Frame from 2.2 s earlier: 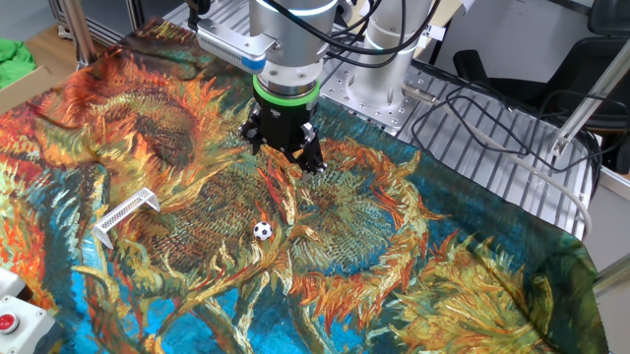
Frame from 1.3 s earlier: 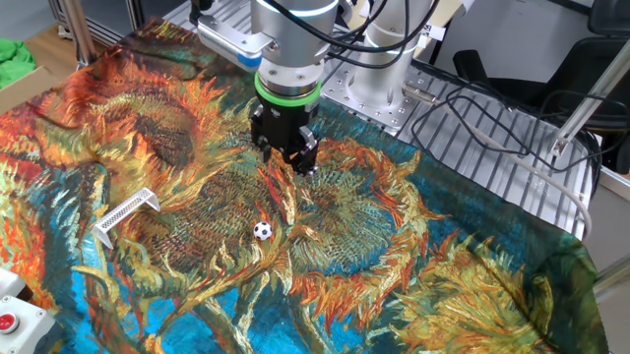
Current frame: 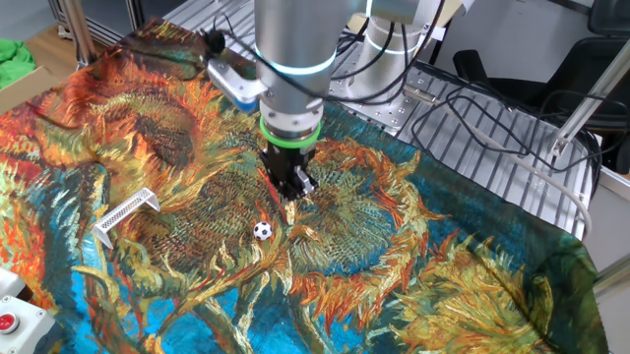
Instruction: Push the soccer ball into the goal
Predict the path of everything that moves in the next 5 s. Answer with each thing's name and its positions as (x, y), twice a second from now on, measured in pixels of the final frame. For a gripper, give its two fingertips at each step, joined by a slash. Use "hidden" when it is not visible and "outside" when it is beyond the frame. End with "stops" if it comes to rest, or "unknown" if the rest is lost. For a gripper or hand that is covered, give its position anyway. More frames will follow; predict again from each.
small black and white soccer ball: (263, 231) (263, 231) (263, 231) (263, 231) (263, 231) (263, 231) (263, 231) (263, 231) (262, 232) (258, 238) (248, 250)
gripper: (286, 199)/(286, 199) (285, 209)/(285, 209) (283, 215)/(283, 215) (280, 221)/(280, 221) (279, 220)/(279, 220) (279, 220)/(279, 220) (280, 219)/(280, 219) (279, 220)/(279, 220) (278, 223)/(278, 223) (272, 231)/(272, 231) (258, 242)/(258, 242)

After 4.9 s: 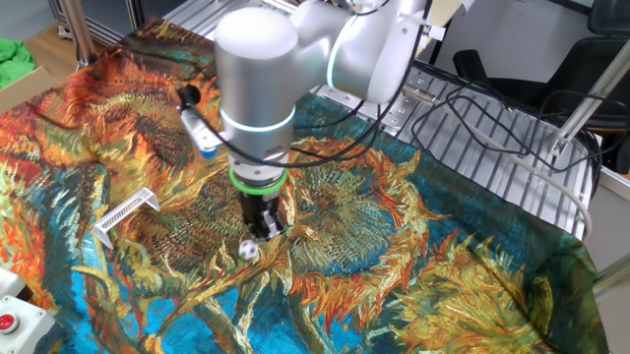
gripper: (258, 242)/(258, 242) (254, 249)/(254, 249) (266, 257)/(266, 257) (265, 264)/(265, 264) (261, 272)/(261, 272) (253, 274)/(253, 274) (238, 268)/(238, 268) (232, 264)/(232, 264) (249, 264)/(249, 264) (264, 252)/(264, 252) (268, 246)/(268, 246)

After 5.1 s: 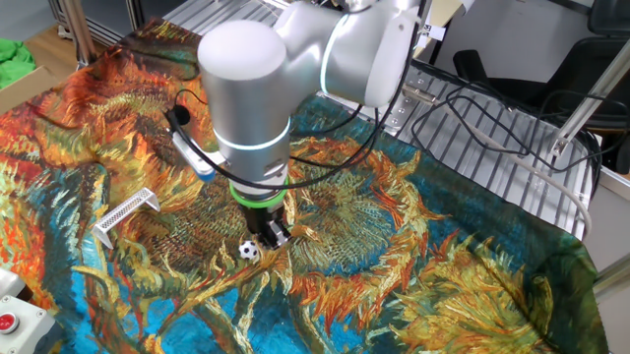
small black and white soccer ball: (248, 250) (240, 261) (233, 269) (233, 269) (233, 269) (233, 269) (233, 269) (227, 265) hidden hidden (232, 238)
gripper: (267, 248)/(267, 248) (243, 251)/(243, 251) (236, 251)/(236, 251) (252, 263)/(252, 263) (250, 274)/(250, 274) (249, 277)/(249, 277) (244, 277)/(244, 277) (234, 271)/(234, 271) (221, 262)/(221, 262) (227, 259)/(227, 259) (253, 246)/(253, 246)

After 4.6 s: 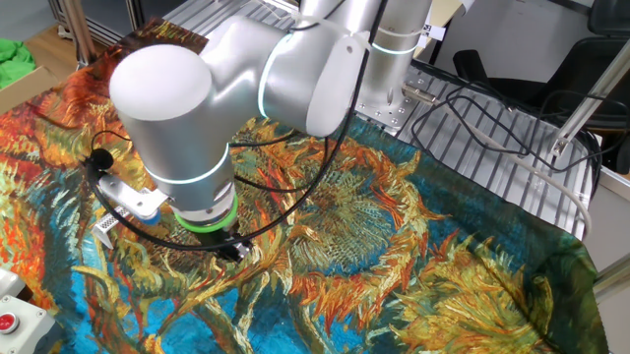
small black and white soccer ball: hidden (232, 238) (232, 238) (232, 238) (223, 250) (213, 263) stops
gripper: (224, 257)/(224, 257) (250, 251)/(250, 251) (258, 235)/(258, 235) (250, 235)/(250, 235) (238, 238)/(238, 238) (223, 246)/(223, 246) (225, 249)/(225, 249) (243, 258)/(243, 258) (241, 269)/(241, 269) (234, 278)/(234, 278) (230, 277)/(230, 277)

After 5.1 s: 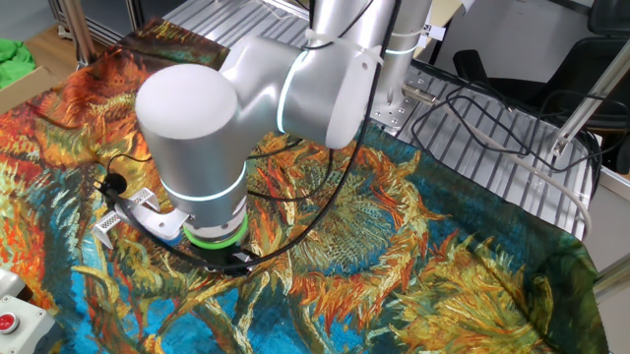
small black and white soccer ball: (214, 262) (185, 246) (167, 236) (164, 233) (162, 231) (161, 230) (161, 230) (161, 230) hidden hidden hidden
gripper: (228, 274)/(228, 274) (200, 253)/(200, 253) (206, 255)/(206, 255) (205, 248)/(205, 248) (195, 243)/(195, 243) (184, 241)/(184, 241) (179, 241)/(179, 241) (174, 243)/(174, 243) (170, 241)/(170, 241) (164, 243)/(164, 243) (169, 249)/(169, 249)

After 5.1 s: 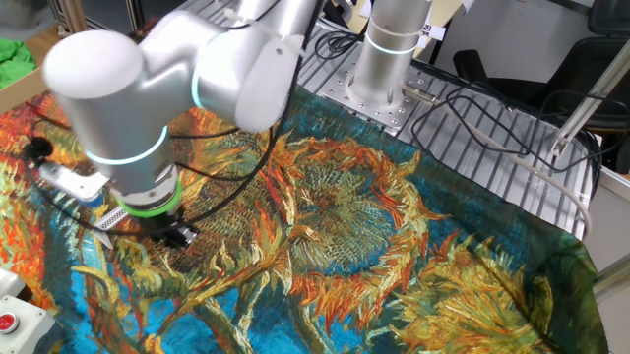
small black and white soccer ball: hidden (163, 228) (163, 228) (163, 228) (163, 228) (163, 228) (158, 225) (145, 216) stops
gripper: (176, 248)/(176, 248) (201, 252)/(201, 252) (203, 252)/(203, 252) (203, 249)/(203, 249) (197, 239)/(197, 239) (190, 235)/(190, 235) (169, 228)/(169, 228) (168, 233)/(168, 233) (169, 233)/(169, 233) (167, 224)/(167, 224) (164, 223)/(164, 223)

